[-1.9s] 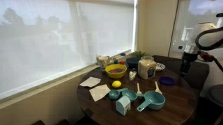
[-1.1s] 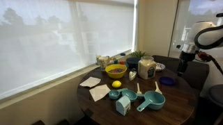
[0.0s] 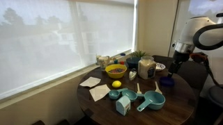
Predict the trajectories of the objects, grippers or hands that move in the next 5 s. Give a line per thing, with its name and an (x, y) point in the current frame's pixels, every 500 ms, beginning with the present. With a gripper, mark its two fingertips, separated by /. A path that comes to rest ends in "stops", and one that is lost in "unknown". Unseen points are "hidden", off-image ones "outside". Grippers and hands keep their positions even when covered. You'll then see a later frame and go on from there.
dark blue jar lid: (167, 81) (167, 81) (167, 81) (167, 81) (167, 81) (161, 80) (157, 81) (155, 82) (155, 82) stops
gripper: (175, 73)/(169, 77) (175, 74)/(169, 77) (169, 77)/(160, 79) (165, 82)/(154, 81) (164, 84)/(152, 83) (159, 85)/(154, 84) (161, 84)/(152, 83) (162, 81)/(150, 81) (160, 83)/(148, 83) (159, 85)/(147, 85) (160, 83)/(148, 82)

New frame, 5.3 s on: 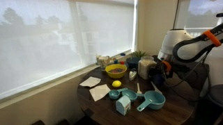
cream plastic spoon: (157, 89) (157, 89) (157, 89) (157, 89) (157, 89) (157, 88) (158, 85) (159, 83) (160, 79) (161, 73) (159, 63)
dark blue jar lid: (158, 81) (166, 81) (172, 80) stops
gripper: (163, 82)/(151, 80) (166, 81)/(153, 80) (166, 79)/(153, 78) (162, 83)/(151, 82) (156, 84)/(150, 83) (154, 85)/(147, 85) (151, 85)/(150, 85) (152, 81)/(151, 81) (156, 72)/(154, 72) (156, 71)/(154, 72) (152, 52)/(151, 53)

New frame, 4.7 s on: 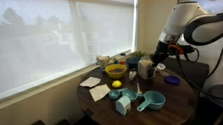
cream plastic spoon: (162, 71) (157, 60) (153, 48) (151, 49) (148, 52) (146, 56) (145, 58) (146, 58) (146, 58) (147, 56) (148, 54)
gripper: (155, 66)/(153, 66) (151, 48)/(150, 48) (149, 40)/(147, 41) (148, 43)/(147, 43) (146, 46)/(145, 46) (144, 49)/(143, 49) (143, 52)/(142, 52) (144, 52)/(143, 52) (145, 53)/(143, 53) (146, 51)/(145, 51) (147, 48)/(146, 48)

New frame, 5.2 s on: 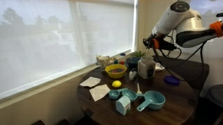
cream plastic spoon: (148, 53) (149, 53) (151, 52) (155, 52) (162, 55) (171, 64) (174, 67) (174, 68) (173, 69) (172, 69) (172, 65)
gripper: (148, 48)/(146, 48) (149, 49)/(148, 49) (151, 48)/(149, 48) (154, 47)/(152, 47) (159, 50)/(157, 50) (166, 59)/(165, 59) (169, 61)/(168, 61) (169, 64)/(168, 64) (168, 63)/(167, 64) (167, 63)/(165, 63) (167, 60)/(165, 61)

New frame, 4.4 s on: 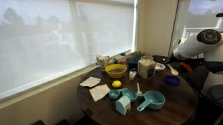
cream plastic spoon: (172, 70) (172, 66) (172, 62) (171, 58) hidden hidden hidden (176, 68) (177, 72) (174, 78) (166, 84)
gripper: (167, 63)/(166, 63) (167, 61)/(165, 62) (167, 58)/(166, 59) (169, 53)/(167, 54) (173, 52)/(171, 52) (174, 54)/(172, 54) (174, 54)/(172, 55) (174, 55)/(172, 56) (177, 65)/(175, 65) (174, 68)/(172, 69) (163, 76)/(162, 76)

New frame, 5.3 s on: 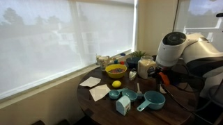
gripper: (160, 79)/(158, 79) (160, 79)/(154, 79) (166, 74)/(153, 78) (171, 72)/(158, 76) (175, 72)/(162, 76) (172, 74)/(163, 76) (170, 76)/(161, 76) (166, 77)/(163, 77) (168, 78)/(162, 78) (169, 78)/(162, 78) (165, 78)/(165, 78)

